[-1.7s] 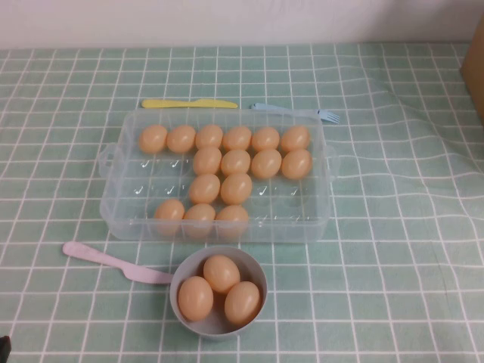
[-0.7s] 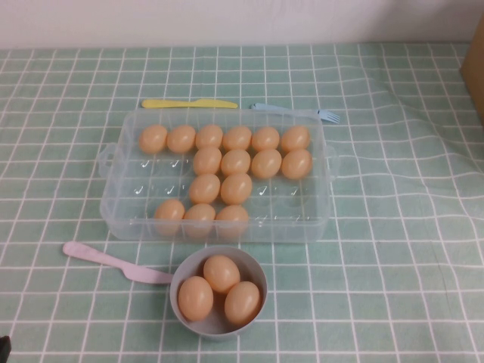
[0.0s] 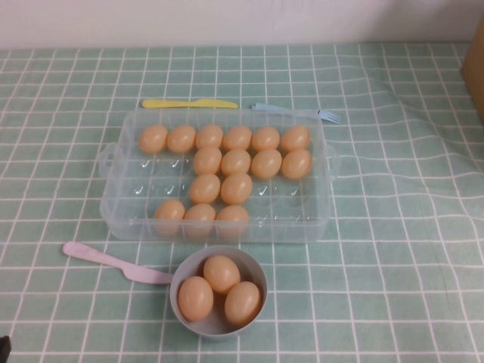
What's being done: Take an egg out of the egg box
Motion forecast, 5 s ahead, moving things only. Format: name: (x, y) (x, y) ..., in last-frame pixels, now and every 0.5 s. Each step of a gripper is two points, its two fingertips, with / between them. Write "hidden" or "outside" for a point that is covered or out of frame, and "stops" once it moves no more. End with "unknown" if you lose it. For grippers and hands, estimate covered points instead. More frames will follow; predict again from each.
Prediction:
robot's right gripper: outside outside (460, 261)/(460, 261) (316, 191)/(316, 191) (268, 181)/(281, 166) (262, 179)/(276, 157) (259, 174)/(273, 152) (261, 172)/(274, 150) (261, 178)/(274, 156) stops

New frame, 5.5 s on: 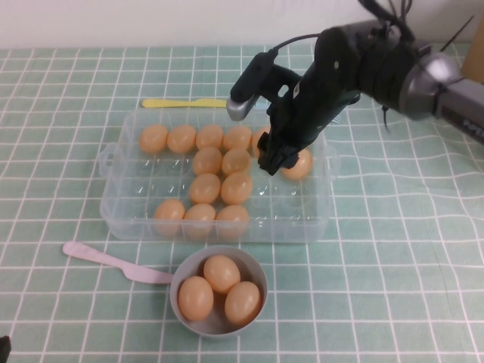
brown egg: (273, 150) (246, 205) (205, 257) (202, 260) (199, 263) (198, 265) (196, 265) stops
robot's right gripper: (267, 162)/(280, 143) (237, 246)/(255, 223) (200, 273)/(219, 253) (197, 272)/(216, 253) (195, 272)/(214, 253) (192, 278)/(211, 258) (193, 281)/(217, 255) (214, 269)/(237, 239) (324, 273)/(325, 272) (423, 354)/(423, 354) (471, 336)/(471, 336)

